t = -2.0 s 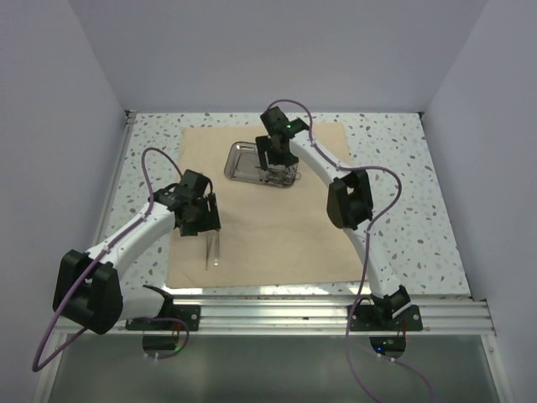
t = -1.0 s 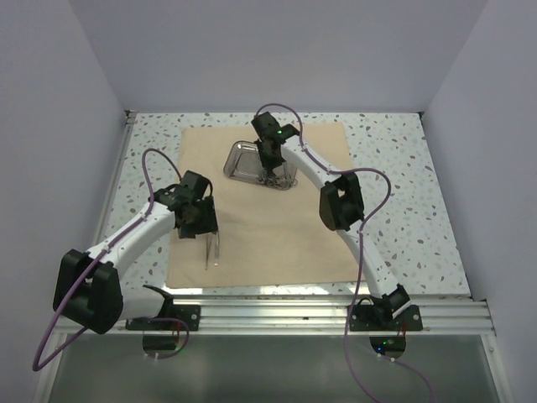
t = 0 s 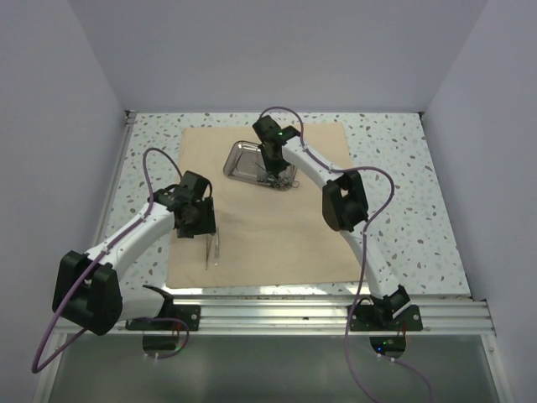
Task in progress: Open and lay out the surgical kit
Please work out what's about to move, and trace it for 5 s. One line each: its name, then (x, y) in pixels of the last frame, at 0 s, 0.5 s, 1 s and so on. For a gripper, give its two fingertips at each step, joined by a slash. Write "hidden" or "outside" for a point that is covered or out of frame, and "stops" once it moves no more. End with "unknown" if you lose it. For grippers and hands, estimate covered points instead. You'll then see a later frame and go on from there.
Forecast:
steel surgical scissors: (280, 178) (280, 178) (279, 178) (279, 178) (279, 178) (279, 178) (279, 178) (283, 173) (286, 164) (282, 221) (269, 239)
robot's left gripper: (194, 235)/(212, 233) (191, 238)/(209, 235) (190, 238)/(208, 236) (193, 235)/(211, 232) (195, 234)/(212, 232) (192, 234)/(210, 233) (190, 234)/(208, 233) (190, 235)/(208, 234) (191, 235)/(208, 234) (196, 222)/(214, 221) (206, 200)/(224, 199)
robot's right gripper: (274, 174)/(277, 173) (274, 175)/(276, 174) (274, 173)/(274, 173) (274, 152)/(275, 152) (282, 157)/(296, 155) (287, 170)/(297, 168) (284, 172)/(289, 171) (283, 171)/(285, 171) (284, 160)/(286, 160) (284, 217)/(286, 217) (266, 231)/(267, 232)

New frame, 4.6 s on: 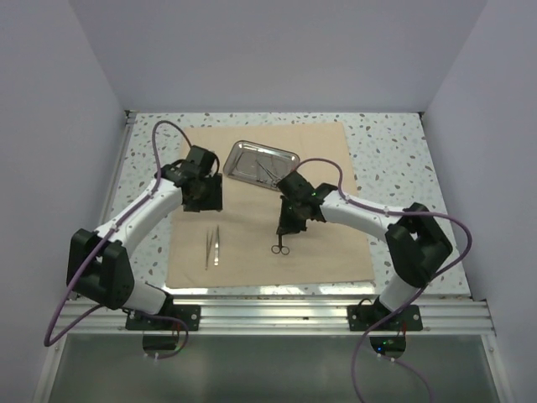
steel surgical scissors: (280, 237) (264, 239) (262, 245) stops
steel tweezers: (237, 160) (237, 160) (237, 161) (237, 162) (237, 162) (237, 162) (235, 162) (217, 215) (208, 242) stops
robot's left gripper: (200, 210)/(219, 209) (206, 201)/(223, 200) (203, 207)/(220, 206) (216, 171)/(235, 171) (231, 157)/(247, 158) (234, 164)/(243, 164) (237, 165)/(237, 165) (216, 194)/(216, 194) (200, 236)/(217, 233) (195, 238)/(212, 236) (194, 237)/(210, 234)
robot's right gripper: (279, 231)/(281, 232) (264, 236)/(266, 236) (249, 241)/(267, 241) (245, 201)/(267, 199) (296, 214)/(320, 213) (311, 208)/(334, 209) (308, 206)/(331, 207) (279, 172)/(299, 171) (261, 169)/(278, 168) (263, 173)/(276, 172) (273, 171)/(274, 171)

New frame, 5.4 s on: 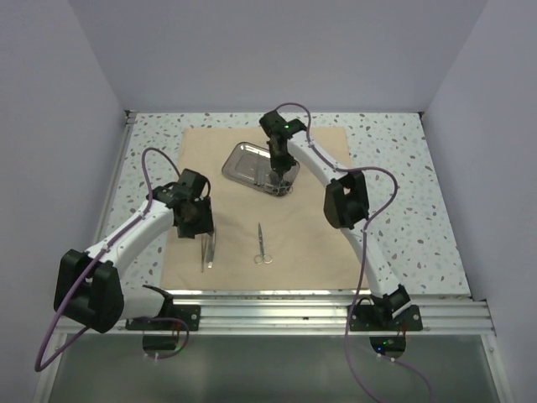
long ring-handled forceps: (281, 177) (271, 207) (264, 228) (265, 235) (265, 240) stops
steel ring-handled clamp: (271, 186) (271, 186) (271, 186) (271, 186) (271, 186) (271, 186) (271, 186) (263, 184) (252, 180) (248, 178) (248, 178)
robot's left gripper: (195, 236)/(211, 233) (198, 234)/(213, 231) (208, 199)/(224, 197) (206, 201)/(221, 199) (203, 203)/(219, 201) (201, 206)/(217, 204) (201, 207)/(216, 205) (195, 205)/(210, 203) (195, 204)/(210, 203) (198, 205)/(212, 203) (207, 182)/(221, 179)
robot's right gripper: (281, 173)/(282, 173) (286, 173)/(286, 173) (262, 229)/(263, 229) (250, 192)/(266, 195) (274, 150)/(287, 153) (279, 180)/(289, 181) (274, 181)/(282, 182) (277, 185)/(278, 185) (267, 183)/(268, 183) (255, 166)/(271, 168) (243, 170)/(260, 171)

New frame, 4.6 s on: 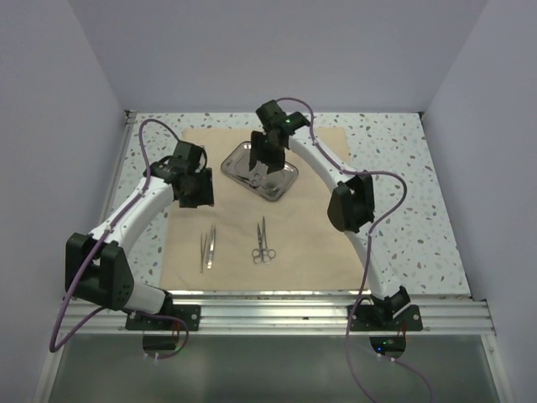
steel ring-handled clamp: (248, 178) (248, 178) (248, 178) (249, 178) (254, 179) (270, 184) (274, 185) (273, 184) (273, 182) stops
robot's left gripper: (198, 205)/(212, 204) (207, 181)/(222, 177) (199, 199)/(214, 196) (195, 203)/(210, 200) (194, 204)/(208, 201) (197, 203)/(211, 200) (203, 205)/(216, 202) (195, 209)/(209, 207) (185, 210)/(199, 208) stops
robot's right gripper: (251, 169)/(267, 172) (239, 169)/(256, 167) (242, 180)/(259, 175) (251, 178)/(258, 175) (256, 180)/(260, 179) (276, 176)/(276, 176) (264, 181)/(283, 181) (270, 170)/(286, 173) (272, 167)/(284, 169) (278, 168)/(278, 169) (272, 153)/(273, 153)

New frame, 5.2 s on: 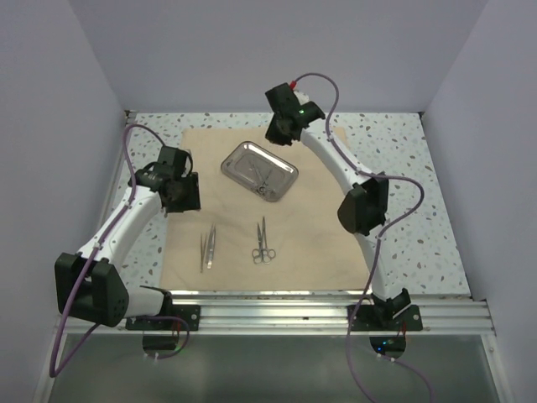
steel ring-handled clamp: (268, 181) (268, 181) (268, 181) (268, 181) (268, 181) (268, 180) (270, 179) (272, 178) (267, 192) (257, 244) (260, 247)
robot's left gripper: (184, 210)/(198, 208) (189, 206)/(202, 204) (186, 207)/(200, 204) (181, 212)/(195, 209) (180, 214)/(194, 211) (177, 214)/(192, 212) (173, 215)/(189, 213) (175, 214)/(190, 212) (179, 211)/(193, 208) (185, 198)/(199, 195) (198, 179)/(211, 176)
robot's right gripper: (273, 141)/(273, 141) (256, 163)/(275, 168) (275, 156)/(291, 161) (275, 159)/(289, 163) (268, 164)/(282, 168) (271, 165)/(280, 167) (277, 165)/(277, 165) (279, 163)/(279, 163) (279, 156)/(280, 156) (257, 223)/(258, 223) (249, 206)/(268, 206)

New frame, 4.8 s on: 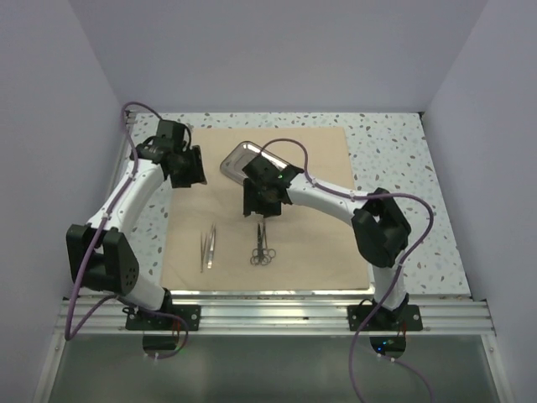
robot's left gripper: (192, 185)/(205, 182) (243, 172)/(254, 170) (251, 179)/(262, 177) (253, 183)/(263, 181) (256, 184)/(262, 182) (259, 182)/(259, 182) (253, 183)/(259, 183) (249, 185)/(259, 184) (257, 191)/(268, 191) (255, 187)/(266, 187) (253, 188)/(258, 188)
robot's right gripper: (247, 214)/(264, 215) (283, 185)/(303, 187) (328, 198)/(348, 201) (332, 198)/(353, 202) (335, 200)/(355, 204) (336, 199)/(357, 203) (336, 199)/(357, 203) (337, 200)/(357, 203) (340, 199)/(359, 203) (345, 199)/(363, 203) (350, 198)/(368, 203)

